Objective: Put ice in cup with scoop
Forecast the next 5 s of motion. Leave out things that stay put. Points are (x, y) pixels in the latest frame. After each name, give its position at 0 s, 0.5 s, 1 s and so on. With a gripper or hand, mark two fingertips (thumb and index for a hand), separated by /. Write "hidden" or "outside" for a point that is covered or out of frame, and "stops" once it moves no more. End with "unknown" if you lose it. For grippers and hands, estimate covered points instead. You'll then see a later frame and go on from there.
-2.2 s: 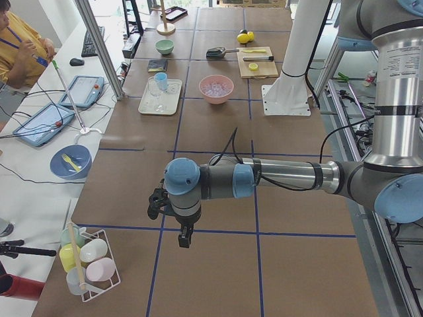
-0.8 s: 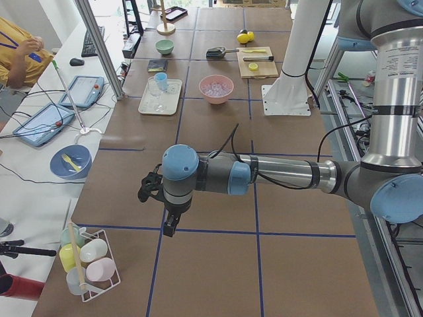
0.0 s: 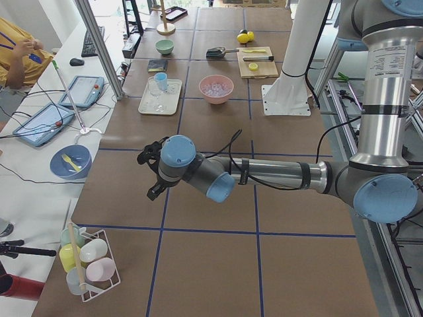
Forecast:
robot's left gripper: (155, 197)/(172, 180) (165, 158)/(184, 151) (180, 135)/(199, 132) (195, 121)/(212, 120) (207, 112)/(222, 112) (211, 105)/(226, 104) stops
robot's right gripper: (215, 4)/outside (211, 8)/(208, 3) (210, 14)/(207, 10) (210, 15)/(207, 10) (213, 15)/(211, 10) (217, 16)/(216, 12) (224, 22)/(223, 17) (231, 36)/(232, 30) (238, 53)/(238, 46) stops

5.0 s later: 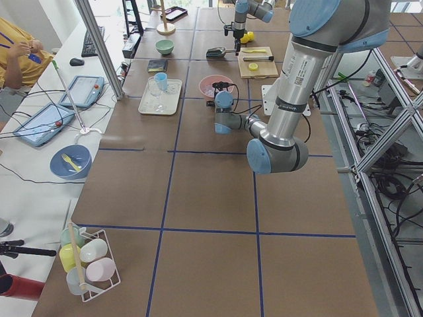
hand on the right: (34, 48)/(32, 52) (34, 48)/(32, 52) (34, 48)/(32, 52) (34, 48)/(32, 52) (34, 49)/(32, 53) (34, 47)/(32, 51) (34, 45)/(31, 49) (34, 45)/(31, 49) (35, 43)/(32, 47) (37, 39)/(35, 43) (40, 40)/(41, 44)
robot's right gripper: (239, 55)/(238, 49) (237, 56)/(236, 50) (236, 55)/(235, 49) (236, 55)/(236, 49) (236, 54)/(236, 51) (235, 53)/(235, 51) (232, 50)/(231, 48) (229, 43)/(226, 42) (229, 42)/(226, 41) (231, 44)/(228, 42) (235, 42)/(232, 40)

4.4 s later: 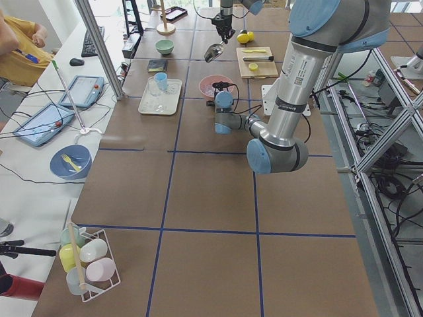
metal scoop: (215, 51) (218, 58) (221, 64) (223, 69) (223, 71) (224, 73) (223, 76) stops
hand on the right: (36, 38)/(34, 42) (40, 40)/(40, 44) (43, 41)/(45, 46) (47, 44)/(50, 48) (50, 46)/(53, 50) (53, 48)/(57, 52) (54, 50)/(58, 53) (53, 51)/(57, 53) outside outside outside
robot's right gripper: (230, 44)/(227, 42) (234, 41)/(232, 40) (237, 46)/(234, 45) (237, 50)/(234, 49) (238, 50)/(235, 49) (239, 53)/(236, 52) (236, 59)/(233, 58) (233, 64)/(230, 63) stops

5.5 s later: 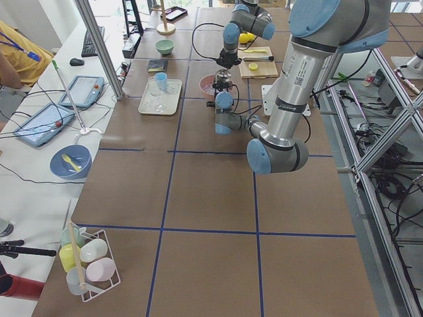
metal scoop: (223, 79) (222, 80) (221, 79) (221, 78) (220, 77) (216, 73) (202, 62) (188, 58) (174, 54) (172, 57) (171, 60)
scoopful of ice cubes: (218, 87) (218, 87) (217, 85) (217, 84) (216, 81) (212, 77) (198, 66) (184, 62) (170, 57) (168, 61) (167, 64)
robot's right gripper: (234, 65)/(231, 64) (234, 66)/(231, 65) (234, 67)/(231, 66) (233, 69)/(230, 68) (233, 69)/(230, 67) (231, 66)/(228, 65) (220, 55)/(218, 53) (204, 49)/(202, 47) (195, 48)/(194, 45) (194, 49)/(192, 47) (192, 53)/(190, 50)

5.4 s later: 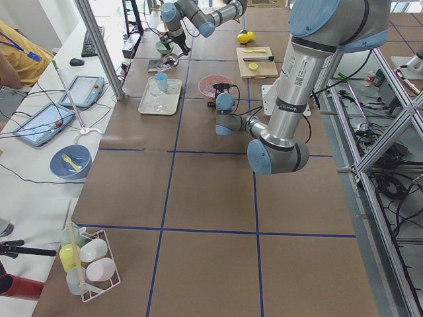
metal scoop: (170, 62) (171, 62) (172, 61) (172, 60) (173, 59) (173, 55) (171, 47) (172, 41) (186, 38) (199, 36) (212, 35)
robot's right gripper: (190, 54)/(188, 52) (190, 53)/(188, 51) (191, 50)/(189, 48) (192, 46)/(190, 44) (192, 45)/(190, 43) (191, 45)/(189, 43) (190, 43)/(188, 41) (193, 32)/(192, 30) (213, 23)/(212, 21) (225, 24)/(224, 22) (230, 34)/(230, 32)

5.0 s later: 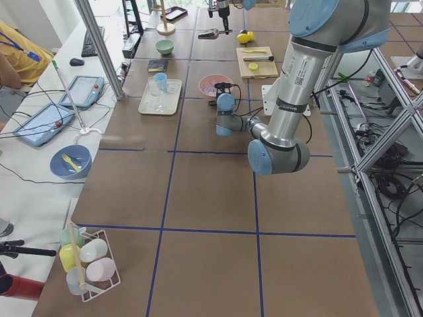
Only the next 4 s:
metal scoop: (211, 34) (215, 45) (216, 51) stops
robot's left gripper: (214, 102)/(228, 102) (214, 102)/(228, 102) (214, 103)/(228, 102) (214, 103)/(228, 102) (214, 102)/(228, 102) (214, 102)/(229, 102) (214, 102)/(228, 101) (208, 103)/(223, 102) (189, 116)/(204, 114)
robot's right gripper: (230, 33)/(229, 31) (233, 46)/(233, 45) (235, 52)/(235, 50) (234, 54)/(234, 51) (229, 51)/(229, 44) (217, 35)/(216, 27) (215, 14)/(213, 6) (226, 4)/outside (227, 3)/outside

